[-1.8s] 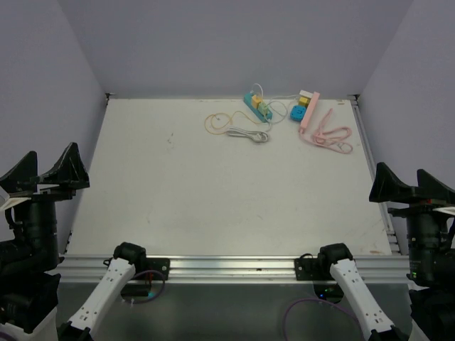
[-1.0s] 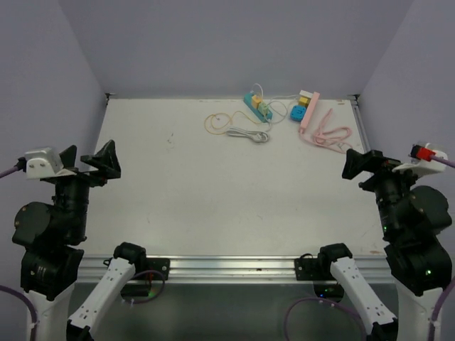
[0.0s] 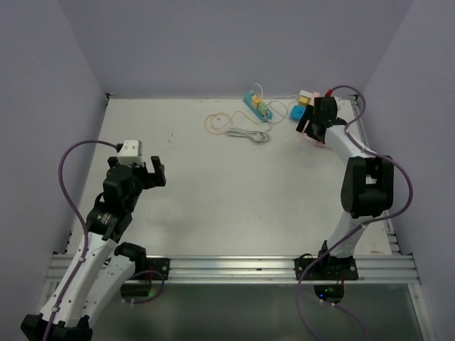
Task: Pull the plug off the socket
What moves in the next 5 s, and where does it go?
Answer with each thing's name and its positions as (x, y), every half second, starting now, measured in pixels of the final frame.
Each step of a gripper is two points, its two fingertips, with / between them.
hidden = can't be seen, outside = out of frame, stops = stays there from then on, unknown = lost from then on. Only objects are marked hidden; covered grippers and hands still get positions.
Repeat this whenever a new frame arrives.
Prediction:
pink power strip: (310, 112) (310, 112) (310, 112) (307, 124) (299, 147) (267, 175) (235, 183) (230, 180) stops
blue plug adapter: (298, 113) (298, 113) (298, 113) (295, 126) (287, 149) (258, 183) (229, 197) (223, 195) (224, 195) (223, 194) (222, 191)
yellow plug: (304, 102) (304, 102) (304, 102) (299, 114) (289, 137) (254, 169) (222, 182) (217, 180) (217, 180) (217, 179) (217, 176)
white plug: (306, 94) (306, 94) (306, 94) (300, 109) (288, 132) (251, 163) (218, 175) (213, 173) (213, 173) (213, 172) (213, 169)
robot's left gripper: (136, 166)/(163, 165) (137, 167)/(164, 166) (137, 167)/(164, 166) (137, 166)/(164, 166) (139, 166)/(166, 166) (153, 171)/(177, 171) (154, 172)/(178, 172) (165, 187)/(185, 184) (171, 192)/(190, 188) (179, 197)/(195, 190) (193, 198)/(206, 190)
robot's right gripper: (303, 129)/(321, 137) (297, 122)/(311, 127) (300, 129)/(308, 131) (300, 135)/(305, 136) (294, 166)/(300, 167) (267, 200)/(273, 199) (239, 210)/(245, 207) (233, 210)/(248, 203) (233, 204)/(245, 198) (238, 205)/(244, 202) (234, 203)/(239, 201)

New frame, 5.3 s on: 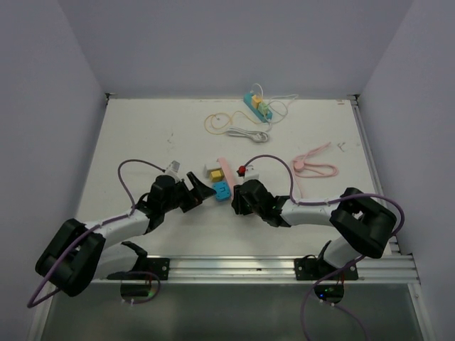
pink power strip: (229, 179) (229, 179) (229, 179) (227, 181) (226, 182) (225, 182) (241, 174) (245, 173) (244, 175) (243, 177) (242, 178)
blue plug adapter: (221, 191) (221, 191) (221, 191) (219, 192) (218, 193) (214, 194) (209, 186) (183, 163) (180, 162) (174, 166) (173, 166)
yellow plug: (216, 176) (216, 176) (216, 176) (214, 177) (213, 178) (213, 179) (229, 169) (232, 168) (231, 170) (230, 172) (230, 174)
white plug: (213, 169) (213, 169) (213, 169) (210, 170) (208, 171) (209, 172) (226, 161) (230, 161) (229, 162) (227, 165) (227, 167)
robot's left gripper: (202, 200)/(215, 192) (211, 196)/(221, 189) (217, 196)/(222, 192) (221, 193)/(223, 192) (219, 194)/(221, 193) (215, 196)/(217, 194) (211, 189)/(212, 187) (184, 164)/(186, 162) (177, 164)/(184, 154) (162, 176)/(175, 161) (139, 167)/(159, 156)
robot's right gripper: (233, 204)/(238, 202) (232, 204)/(238, 203) (232, 204)/(238, 203) (231, 205)/(237, 203) (230, 206)/(236, 204) (229, 206)/(235, 206) (238, 199)/(244, 199) (242, 198)/(248, 198) (243, 200)/(249, 199) (243, 202)/(250, 201) (242, 208)/(256, 204)

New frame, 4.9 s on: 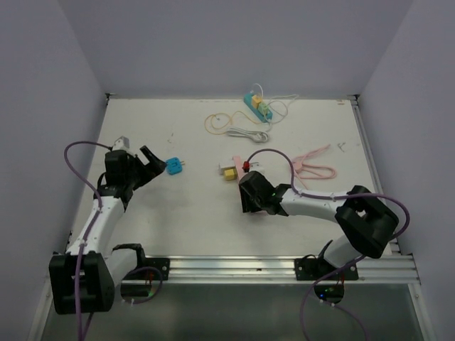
pink power strip: (242, 178) (242, 178) (242, 178) (242, 179) (239, 185) (231, 190) (229, 191) (228, 191) (227, 191) (227, 191) (224, 192)
yellow plug: (230, 174) (230, 174) (230, 174) (229, 175) (227, 181) (218, 185) (216, 185) (215, 186) (215, 186) (214, 186) (211, 186)
white plug: (227, 167) (227, 167) (227, 167) (226, 168) (223, 174) (214, 178) (212, 179) (210, 180) (209, 180) (208, 180) (204, 179)
robot's left gripper: (147, 176)/(165, 164) (134, 168)/(156, 160) (138, 169)/(160, 163) (141, 168)/(163, 163) (161, 184)/(178, 176) (194, 191)/(208, 181) (201, 191)/(216, 180) (199, 186)/(214, 174) (202, 183)/(213, 173) (203, 183)/(211, 174) (199, 183)/(205, 174)
robot's right gripper: (243, 205)/(253, 203) (238, 201)/(255, 196) (237, 194)/(251, 189) (243, 193)/(249, 191) (239, 199)/(245, 198) (232, 204)/(237, 202) (229, 205)/(234, 203) (229, 205)/(234, 203) (228, 205)/(233, 203) (228, 205)/(233, 203) (224, 204)/(229, 203)

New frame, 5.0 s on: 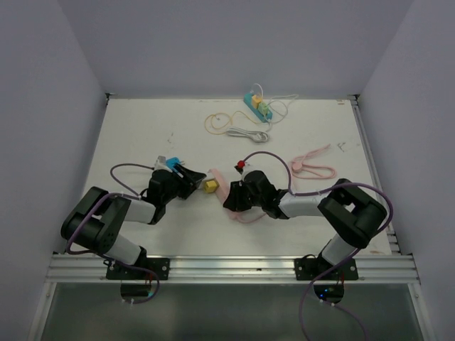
pink power strip: (223, 192) (221, 191) (218, 188) (220, 187) (235, 178) (238, 178) (238, 178) (238, 178) (237, 180) (231, 185) (228, 186)
yellow plug: (210, 186) (208, 186) (205, 183) (208, 181) (224, 169) (227, 169) (227, 169) (227, 169) (226, 173) (219, 179) (216, 181)
white plug: (204, 179) (201, 179) (198, 176) (198, 175) (193, 169) (157, 163) hidden hidden (150, 181) hidden (150, 181)
robot's left gripper: (199, 183)/(205, 175) (195, 183)/(201, 173) (190, 179)/(196, 169) (189, 179)/(194, 170) (187, 172)/(193, 163) (150, 165)/(159, 156) (138, 174)/(148, 164) (139, 185)/(154, 170) (148, 177)/(166, 163) (184, 186)/(200, 177) (203, 188)/(217, 178)
robot's right gripper: (225, 204)/(229, 203) (223, 204)/(228, 202) (221, 200)/(227, 199) (221, 201)/(227, 200) (233, 190)/(239, 191) (236, 190)/(242, 191) (236, 191)/(242, 191) (236, 191)/(242, 191) (237, 194)/(242, 194) (231, 199)/(237, 198) (229, 200)/(234, 199)

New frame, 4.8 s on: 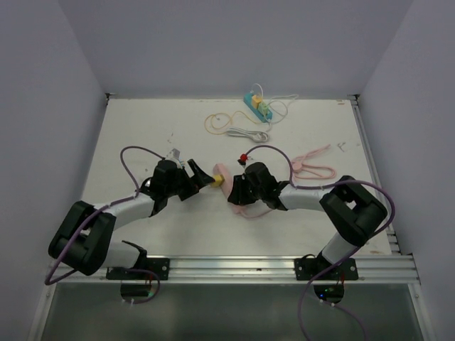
pink power strip: (229, 186) (227, 187) (226, 187) (223, 190) (223, 189) (231, 183) (236, 180) (237, 180) (237, 180) (246, 181) (286, 181)
yellow plug: (216, 180) (215, 181) (213, 181) (209, 184) (205, 184) (195, 170) hidden hidden hidden (173, 185) (173, 185)
robot's left gripper: (198, 189)/(213, 180) (209, 186)/(220, 177) (213, 184)/(219, 178) (208, 187)/(214, 181) (205, 189)/(210, 183) (199, 178)/(204, 172) (172, 172)/(180, 167) (166, 184)/(175, 178) (165, 188)/(179, 179) (161, 177)/(181, 166) (132, 154)/(158, 144)
robot's right gripper: (229, 200)/(235, 199) (228, 201)/(234, 199) (227, 201)/(233, 199) (225, 203)/(230, 202) (224, 204)/(229, 203) (233, 193)/(239, 194) (235, 193)/(240, 193) (236, 193)/(241, 193) (236, 193)/(241, 193) (240, 193)/(246, 194) (283, 191)/(289, 193)

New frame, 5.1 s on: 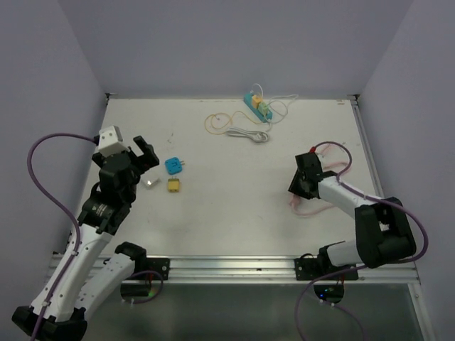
pink power strip: (300, 180) (318, 181) (325, 182) stops
teal power strip with chargers: (258, 107) (258, 107) (258, 107) (258, 107) (258, 107) (258, 107) (257, 109) (258, 115) (266, 134) (272, 157) (270, 164)
robot's left gripper: (124, 156)/(150, 146) (119, 169)/(146, 160) (120, 169)/(147, 160) stops
robot's right gripper: (293, 190)/(299, 193) (315, 188)/(321, 192) (317, 184)/(328, 190) (306, 163)/(323, 171) (259, 139)/(276, 138) (243, 129)/(259, 124) (245, 137)/(257, 133) (252, 148)/(260, 145) (258, 170)/(265, 169) (268, 201)/(276, 200) (262, 193)/(272, 192)

